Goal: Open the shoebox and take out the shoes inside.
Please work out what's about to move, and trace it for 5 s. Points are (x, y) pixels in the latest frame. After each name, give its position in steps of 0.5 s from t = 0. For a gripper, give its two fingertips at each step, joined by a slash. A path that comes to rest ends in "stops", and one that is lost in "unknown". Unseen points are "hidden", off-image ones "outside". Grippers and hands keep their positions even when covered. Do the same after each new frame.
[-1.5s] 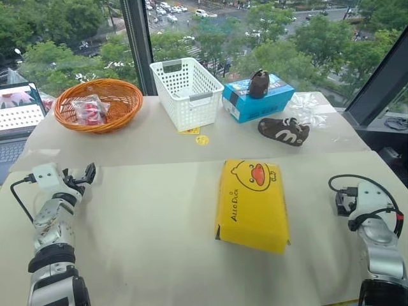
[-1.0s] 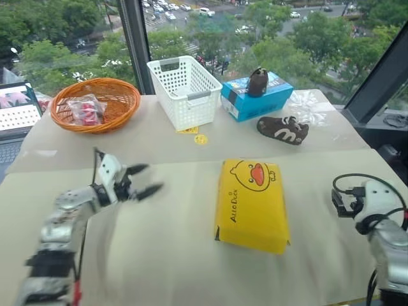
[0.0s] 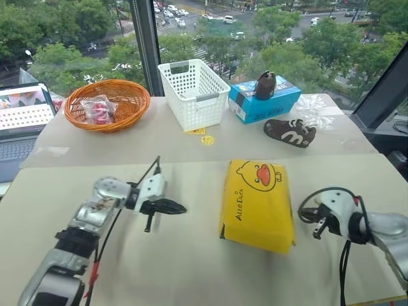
yellow duck shoebox: (254, 205) (229, 200) (204, 195) (178, 196) (168, 198) (166, 196) (161, 194) (154, 188) (118, 190) (122, 203) (122, 203)
left gripper: (186, 208)/(187, 211) (176, 205)/(177, 207) (167, 201)/(168, 204) (147, 200)/(147, 203) (126, 210)/(127, 213) (96, 240)/(97, 242) (97, 253)/(98, 255) (89, 263)/(90, 265) (87, 268)/(88, 270) (76, 249)/(77, 252) (106, 215)/(107, 217)
right gripper: (301, 211)/(303, 210) (266, 199)/(268, 198) (231, 188)/(233, 186) (205, 189)/(206, 188) (200, 194)/(202, 192) (199, 193)/(200, 191) (192, 178)/(193, 176) (157, 157)/(158, 156) (113, 177)/(114, 175) (127, 173)/(128, 170) (134, 193)/(124, 177)

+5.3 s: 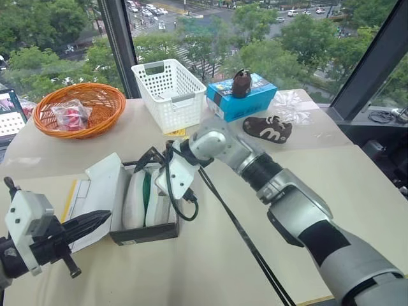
green shoe with white sole: (158, 198) (156, 198) (156, 197) (159, 195) (162, 193) (161, 193) (154, 193) (141, 185) (132, 152) (174, 113) (224, 121)
left gripper: (110, 211)/(111, 214) (113, 211)/(114, 214) (116, 211)/(117, 213) (116, 209)/(117, 212) (118, 208)/(118, 211) (119, 208)/(120, 211) (121, 207)/(122, 209) (123, 206)/(123, 208) (124, 206)/(125, 208) (128, 206)/(128, 208) (132, 206)/(133, 209)
right gripper: (156, 191)/(134, 172) (159, 202)/(137, 190) (160, 209)/(144, 202) (162, 205)/(153, 200) (165, 201)/(160, 197) (166, 201)/(161, 198) (157, 193)/(154, 190) (149, 178)/(146, 174) (140, 138)/(139, 135) (180, 98)/(179, 96) (232, 116)/(231, 113)

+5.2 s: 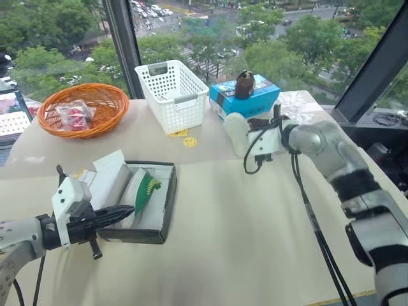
yellow duck shoebox: (117, 202) (122, 201) (122, 201) (115, 201) (113, 201) (112, 201) (112, 203) (115, 190) (119, 189) stops
green shoe with white sole: (238, 135) (232, 166) stops
green shoe with white sole: (136, 198) (142, 196) (142, 196) (135, 197) (133, 198) (129, 199) (127, 201) (115, 178) (140, 126) (239, 67) (290, 134)
left gripper: (134, 207)/(135, 209) (135, 206)/(136, 208) (131, 203)/(131, 205) (83, 203)/(84, 205) (77, 208)/(78, 210) (76, 210)/(76, 212) (82, 204)/(83, 207) (87, 201)/(88, 203) (94, 199)/(95, 201) (106, 196)/(107, 199) (112, 197)/(112, 200)
right gripper: (247, 136)/(247, 133) (241, 178)/(244, 172) (234, 195)/(242, 173) (167, 150)/(153, 142) (148, 182)/(132, 172) (138, 203)/(118, 196) (128, 201)/(122, 199) (118, 166)/(116, 163) (146, 120)/(150, 108) (245, 66)/(249, 60) (300, 138)/(302, 132)

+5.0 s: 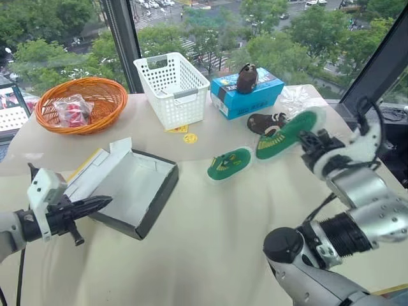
yellow duck shoebox: (120, 189) (117, 191) (117, 191) (117, 191) (117, 191) (117, 188) (74, 180) (92, 177) (103, 178) (106, 178) (107, 177)
green shoe with white sole: (290, 134) (263, 179) (228, 190) (243, 186) (244, 184) (254, 191) (256, 193) (256, 193) (258, 196) stops
left gripper: (112, 197)/(112, 200) (116, 198)/(117, 201) (115, 199)/(115, 201) (113, 199)/(114, 202) (113, 200)/(113, 202) (94, 194)/(96, 196) (74, 206)/(77, 208) (82, 166)/(85, 168) (59, 195)/(61, 197) (84, 215)/(87, 217) (98, 213)/(100, 215)
right gripper: (300, 138)/(302, 132) (273, 179)/(276, 175) (236, 187)/(237, 184) (253, 185)/(254, 181) (251, 179)/(256, 175) (270, 196)/(273, 193) (281, 207)/(303, 201) (281, 209)/(311, 202) (284, 210)/(313, 204) (289, 210)/(318, 206) (290, 210)/(320, 205)

